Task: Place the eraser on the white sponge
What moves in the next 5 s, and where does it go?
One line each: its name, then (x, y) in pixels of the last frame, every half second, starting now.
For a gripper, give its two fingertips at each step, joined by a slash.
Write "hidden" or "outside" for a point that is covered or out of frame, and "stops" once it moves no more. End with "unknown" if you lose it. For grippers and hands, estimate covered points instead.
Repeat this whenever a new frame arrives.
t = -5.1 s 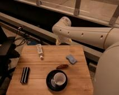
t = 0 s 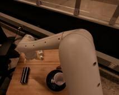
black and white striped eraser: (25, 75) (25, 75) (26, 74) (26, 73) (26, 72) (26, 71) (27, 70) (27, 69) (27, 68) (27, 67) (28, 67)
robot's right gripper: (26, 64)/(40, 59) (25, 68)/(38, 65) (21, 69)/(35, 65) (20, 70)/(34, 66) (20, 71)/(34, 67) (20, 72)/(33, 68) (20, 75)/(33, 72) (23, 74)/(31, 72) (23, 74)/(30, 72) (25, 70)/(27, 69) (27, 63)/(28, 63)

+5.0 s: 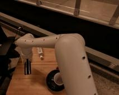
black and white striped eraser: (28, 67) (30, 64) (32, 62) (34, 59) (36, 57) (38, 55) (40, 52) (42, 50) (45, 47) (47, 45) (49, 43)
robot's right gripper: (27, 63)/(28, 63) (27, 59)/(28, 59) (26, 56)/(28, 55) (26, 52)/(28, 52) (26, 49)/(27, 49) (27, 46)/(28, 46) (28, 43)/(30, 43) (32, 42)/(33, 41) (41, 41)/(42, 40) (44, 39)/(46, 39) (49, 38)/(50, 38)

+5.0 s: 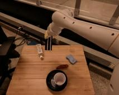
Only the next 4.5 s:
black and white striped eraser: (49, 43) (51, 43) (53, 44) (55, 44) (58, 45) (60, 46) (62, 46) (64, 47) (66, 48) (69, 48)
robot's right gripper: (49, 38)/(50, 38) (52, 38)/(54, 38) (56, 37)/(57, 38) (58, 37)/(59, 38) (61, 37)/(62, 37) (62, 40)/(63, 40) (66, 46)/(67, 46) (67, 44)/(69, 44) (69, 45)/(70, 45) (70, 44)/(71, 45)

